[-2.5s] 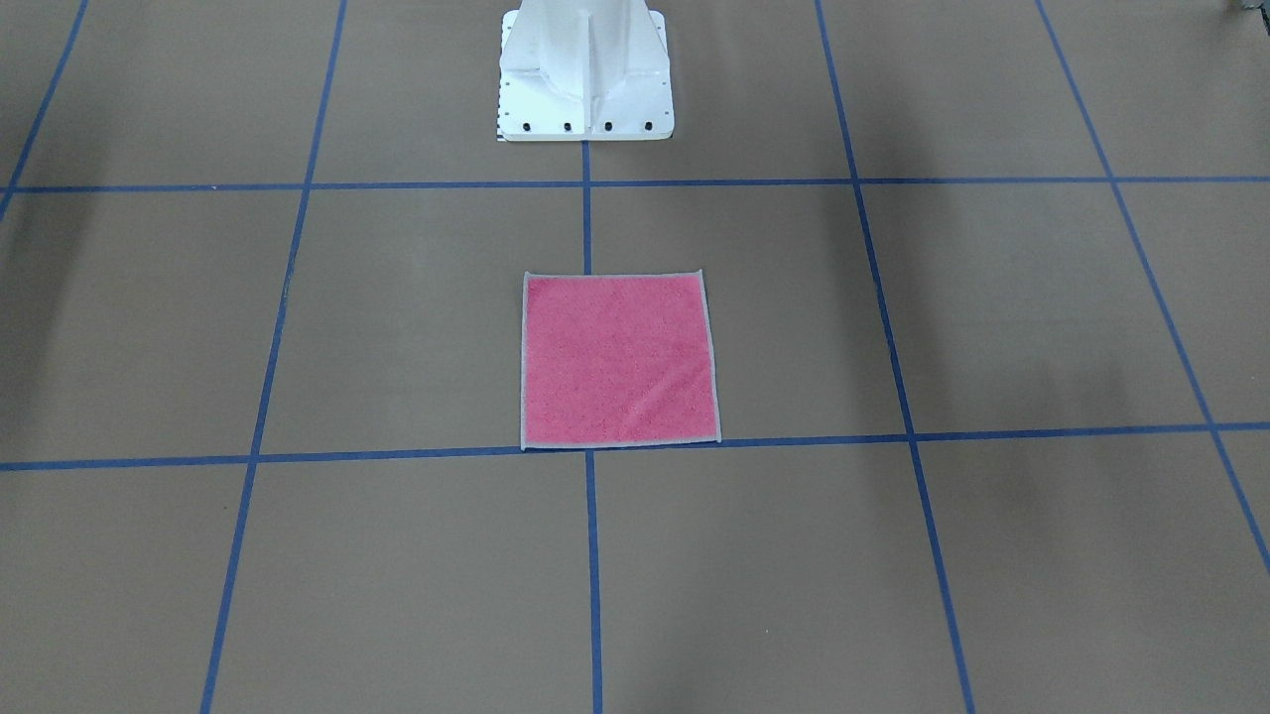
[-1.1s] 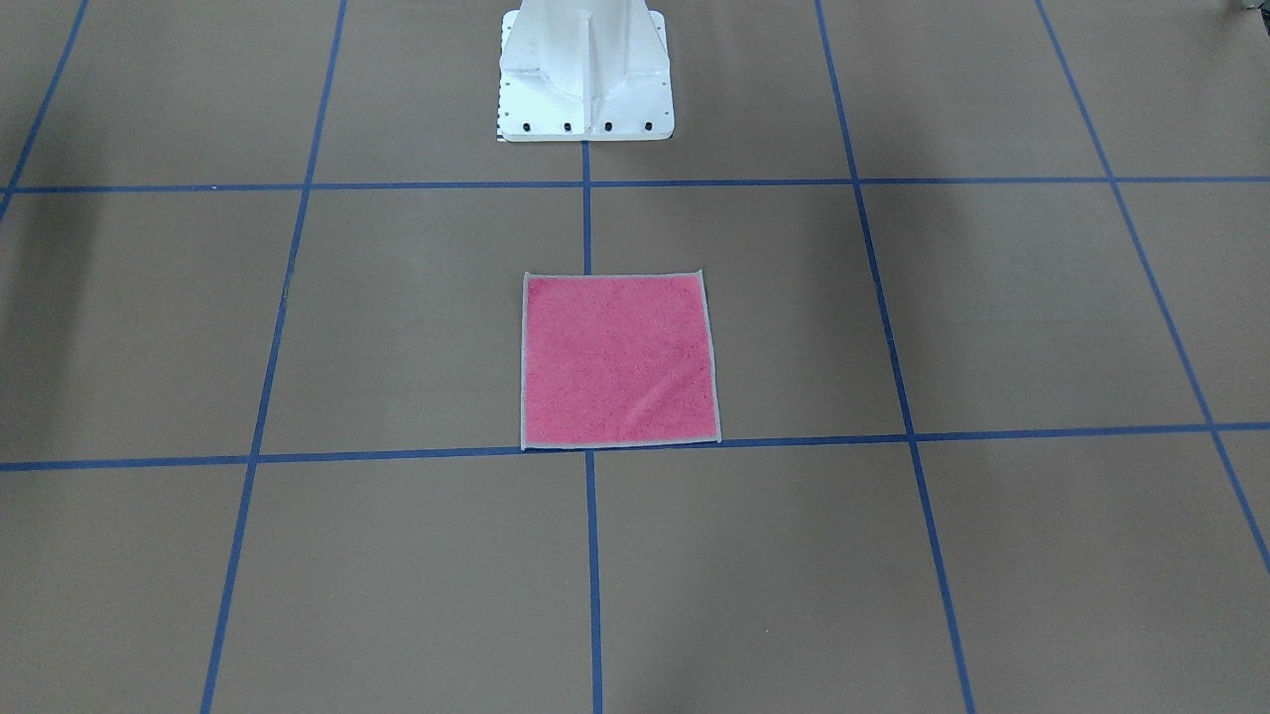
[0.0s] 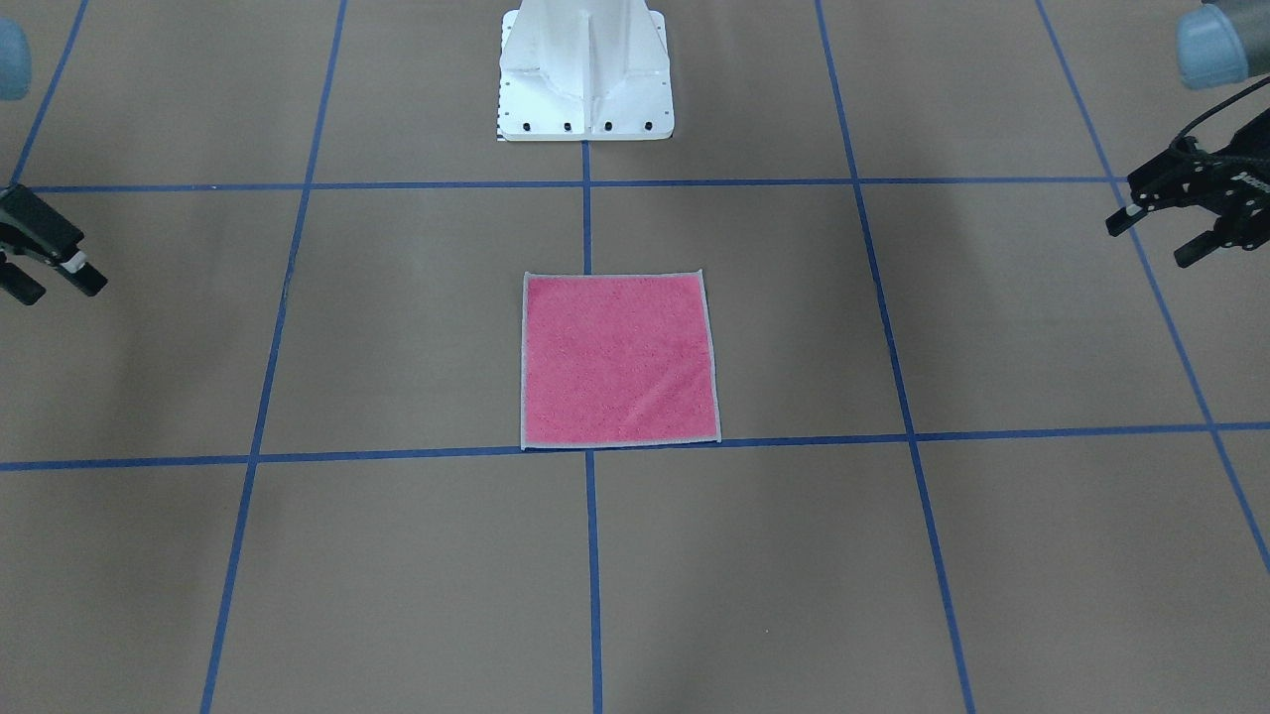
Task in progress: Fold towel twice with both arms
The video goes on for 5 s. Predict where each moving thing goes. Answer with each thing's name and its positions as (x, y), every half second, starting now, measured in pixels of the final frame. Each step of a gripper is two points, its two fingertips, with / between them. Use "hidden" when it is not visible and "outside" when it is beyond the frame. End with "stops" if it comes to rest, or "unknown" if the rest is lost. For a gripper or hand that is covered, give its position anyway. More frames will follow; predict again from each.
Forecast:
robot's left gripper: (1178, 254)/(1112, 226) (1020, 277)/(962, 267) (873, 281)/(824, 285) (752, 266)/(716, 279) (713, 257)/(684, 271) (706, 265)/(688, 274) (708, 271)/(692, 280) (707, 274)/(693, 282) (700, 276)/(691, 281) stops
robot's right gripper: (96, 291)/(38, 300) (237, 259)/(190, 261) (330, 257)/(297, 246) (412, 258)/(389, 244) (454, 255)/(429, 241) (477, 251)/(450, 236) (483, 246)/(455, 232) (484, 245)/(456, 231) (484, 244)/(456, 231) (487, 249)/(461, 235) (523, 263)/(497, 248)

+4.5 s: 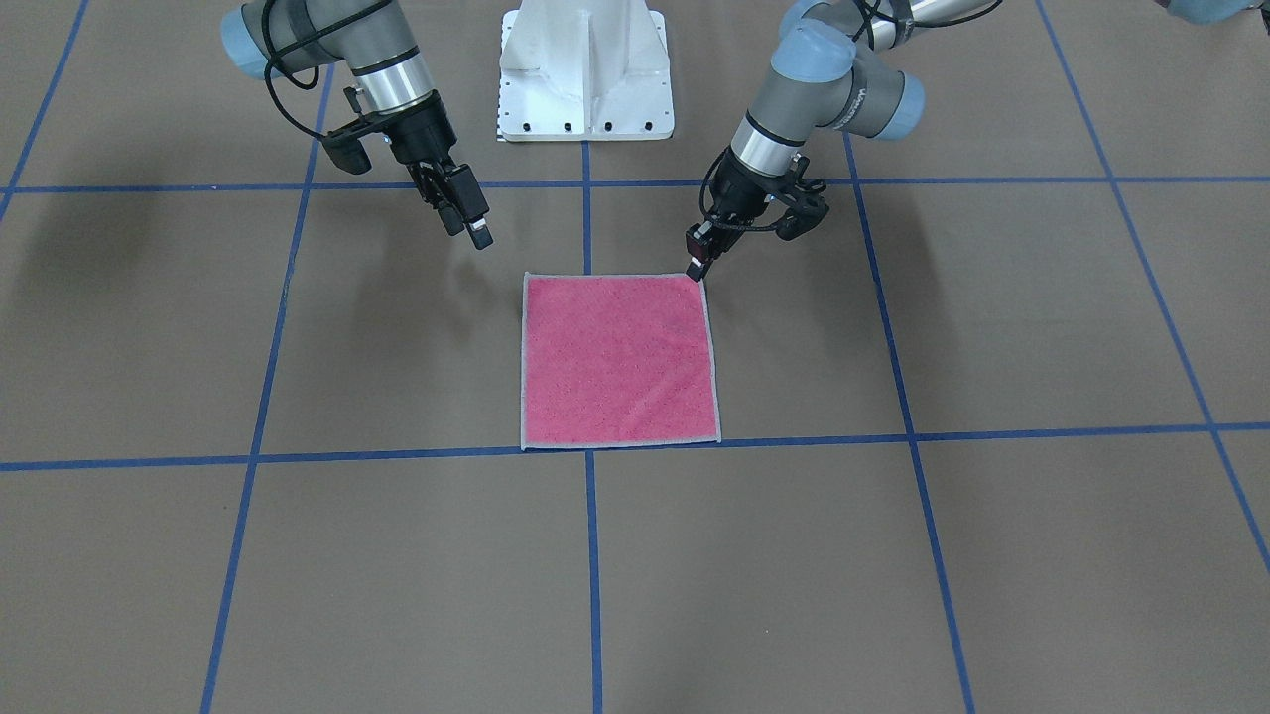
pink and grey towel: (619, 359) (619, 359) (619, 359) (619, 359) (619, 359) (619, 359) (619, 359) (616, 358) (613, 356) (601, 331) (585, 298)
robot's left gripper: (696, 280)/(696, 280) (695, 280)/(695, 280) (695, 280)/(695, 280) (695, 280)/(695, 280) (695, 280)/(695, 280) (695, 280)/(695, 280) (695, 280)/(695, 280) (695, 280)/(695, 280) (692, 278)/(692, 278) (679, 260)/(679, 260) (668, 229)/(668, 229)
robot's right gripper: (486, 248)/(460, 235) (523, 263)/(496, 248) (531, 273)/(509, 260) (538, 278)/(518, 265) (535, 280)/(520, 271) (533, 285)/(518, 276) (536, 288)/(521, 279) (539, 289)/(528, 282) (528, 286)/(528, 286) (515, 244)/(515, 244) (518, 204)/(518, 204)

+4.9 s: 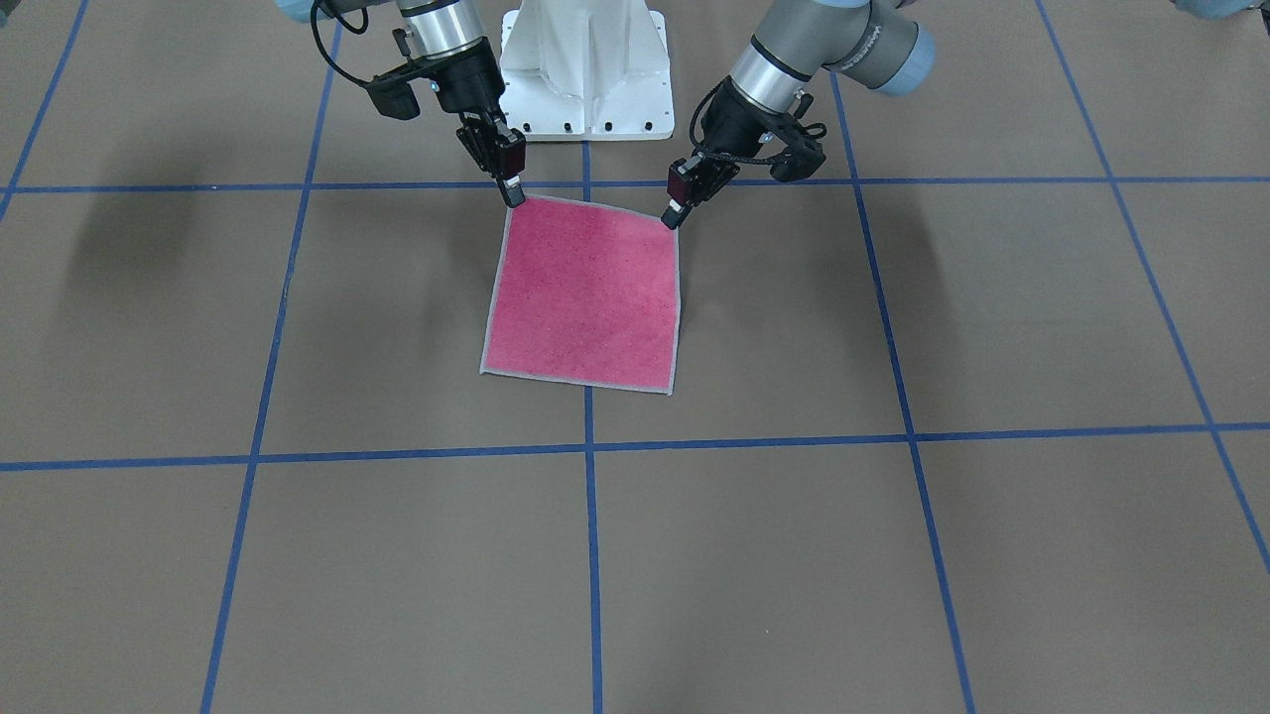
pink and grey towel: (585, 296) (584, 306) (582, 317) (581, 325) (579, 331) stops
robot's left gripper: (670, 231)/(670, 231) (654, 242)/(654, 242) (652, 262)/(652, 262) (643, 285)/(643, 285) (654, 304)/(654, 304) (663, 317)/(663, 317) (658, 328)/(658, 328) (660, 333)/(660, 333) (666, 341)/(665, 341) (680, 340)/(650, 350) (691, 324)/(643, 336)
robot's right gripper: (517, 207)/(517, 207) (516, 222)/(516, 222) (514, 268)/(514, 268) (501, 291)/(501, 291) (494, 301)/(494, 301) (491, 305)/(491, 305) (489, 309)/(489, 309) (487, 317)/(487, 317) (494, 331)/(486, 327) (507, 339)/(470, 321) (495, 348)/(442, 329)

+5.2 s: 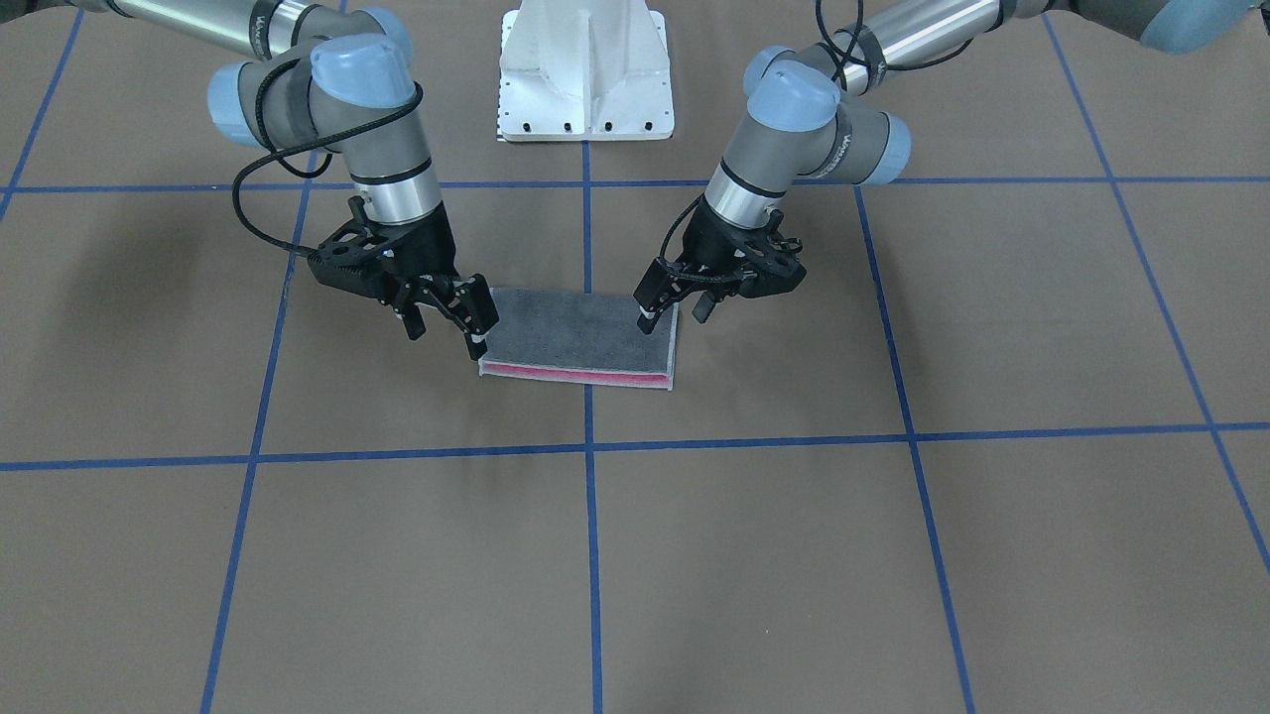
pink and grey towel: (579, 337) (579, 337) (579, 337) (579, 337) (579, 337) (579, 337) (579, 337) (583, 337) (600, 333) (617, 330) (649, 329)
robot's left gripper: (697, 322)/(647, 332) (698, 314)/(651, 323) (689, 317)/(655, 324) (686, 315)/(655, 321) (687, 311)/(656, 317) (685, 309)/(657, 315) (682, 311)/(661, 315) (682, 312)/(665, 315) (676, 313)/(671, 314) (703, 300)/(702, 300) (782, 297)/(782, 297)
robot's right gripper: (478, 356)/(422, 338) (415, 377)/(349, 363) (385, 384)/(316, 372) (378, 385)/(308, 374) (378, 385)/(308, 374) (378, 385)/(307, 374) (378, 384)/(307, 374) (377, 385)/(307, 375) (369, 390)/(298, 379) (350, 394)/(277, 384) (326, 397)/(252, 388)

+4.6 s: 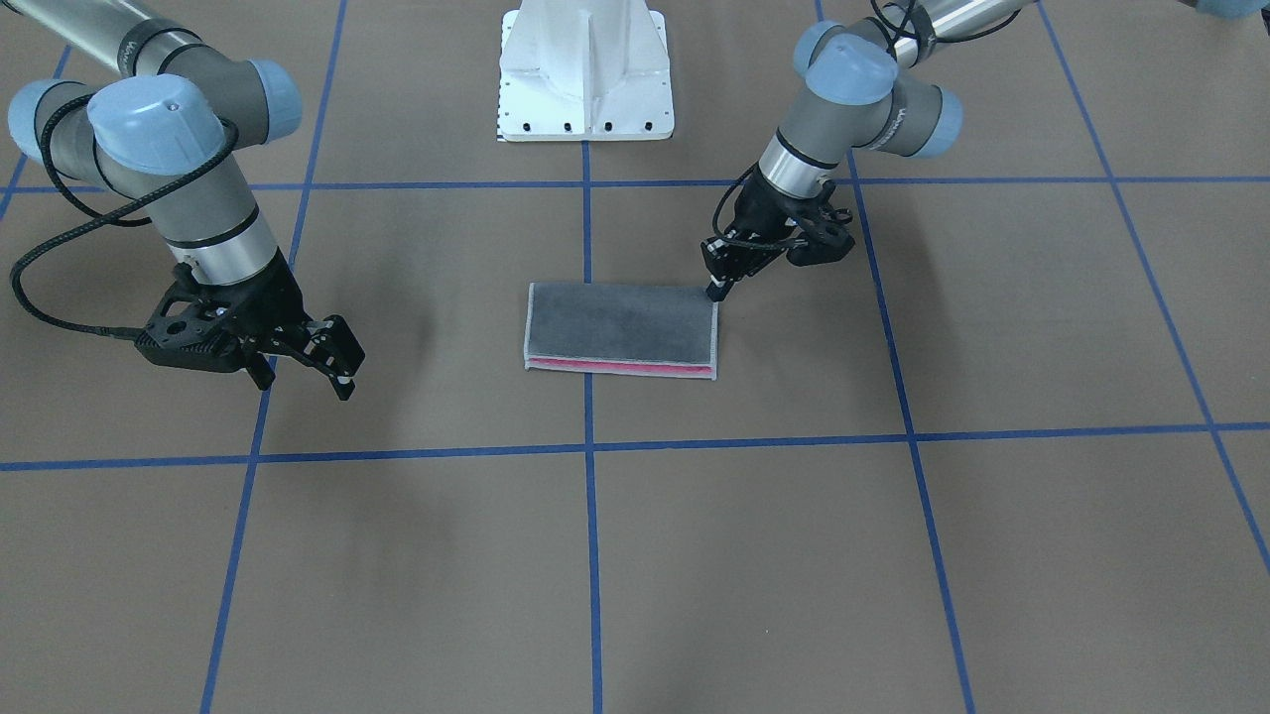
pink and grey towel: (621, 329) (658, 329) (696, 329) (683, 328) (660, 326) (645, 325) stops
robot's left gripper: (720, 298)/(720, 298) (796, 295)/(796, 295) (760, 296)/(760, 296) (682, 286)/(682, 286) (637, 284)/(637, 284) (603, 302)/(603, 302) (603, 313)/(601, 313) (627, 309)/(579, 311) (669, 306)/(602, 305) (833, 296)/(761, 291) (1049, 282)/(967, 271)
robot's right gripper: (343, 395)/(270, 386) (324, 398)/(250, 388) (323, 397)/(249, 388) (323, 397)/(249, 388) (322, 397)/(248, 388) (322, 397)/(248, 388) (322, 397)/(248, 388) (319, 399)/(244, 389) (236, 412)/(154, 407) (1, 386)/outside outside

